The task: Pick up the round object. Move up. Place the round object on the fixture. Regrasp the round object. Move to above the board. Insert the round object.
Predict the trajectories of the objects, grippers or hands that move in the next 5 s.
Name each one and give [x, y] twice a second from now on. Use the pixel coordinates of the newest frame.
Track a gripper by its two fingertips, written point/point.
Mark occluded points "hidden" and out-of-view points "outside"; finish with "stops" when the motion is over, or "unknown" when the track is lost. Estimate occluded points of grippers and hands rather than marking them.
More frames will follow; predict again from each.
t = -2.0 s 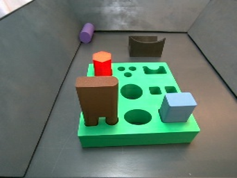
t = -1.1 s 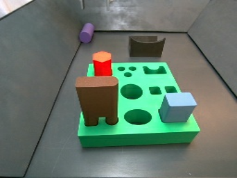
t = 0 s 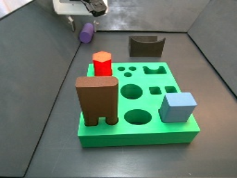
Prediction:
purple cylinder: [87, 33] [90, 33] [95, 33] [94, 32] [94, 27] [93, 23] [93, 18] [92, 10] [91, 2] hidden hidden
gripper: [95, 31]/[77, 31] [103, 36]/[85, 35] [104, 39]/[86, 38] [99, 39]/[91, 39] [98, 38]/[90, 38] [98, 33]/[90, 33] [98, 25]/[89, 25] [98, 16]/[89, 16] [97, 6]/[88, 6] outside outside

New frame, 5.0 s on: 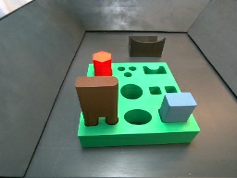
purple cylinder: hidden [108, 0] [118, 0] [130, 0] [139, 0] [145, 3] [148, 15] [147, 30] [148, 34] stops
gripper: outside outside [126, 1]/[115, 2] [136, 4]/[125, 5] [147, 4]/[135, 5] [157, 5]/[145, 5] [155, 20]/[144, 20] [153, 39]/[143, 39] [153, 43]/[143, 43] [161, 38]/[139, 38] [165, 21]/[141, 21]

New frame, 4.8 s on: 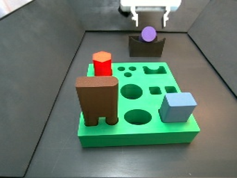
gripper: [163, 28]/[140, 28] [167, 11]/[142, 11] [171, 1]/outside [170, 2]/outside [168, 1]/outside outside outside outside [160, 15]/[136, 14] [157, 31]/[135, 31] [157, 40]/[135, 40]

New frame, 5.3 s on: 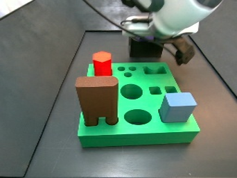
purple cylinder: [148, 35] [157, 17] [163, 5] hidden hidden hidden hidden hidden hidden [124, 4] [137, 16]
gripper: [153, 37]/[143, 37] [162, 19]/[151, 20] outside outside outside outside outside outside outside outside [152, 9]/[129, 7]

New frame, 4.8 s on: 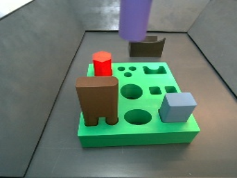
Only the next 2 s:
purple cylinder: [136, 9] [138, 27] [135, 51] [134, 68] [136, 74]
gripper: outside [151, 23]/[129, 21] [146, 49]/[126, 48] [143, 71]/[125, 69] [148, 77]/[131, 76]

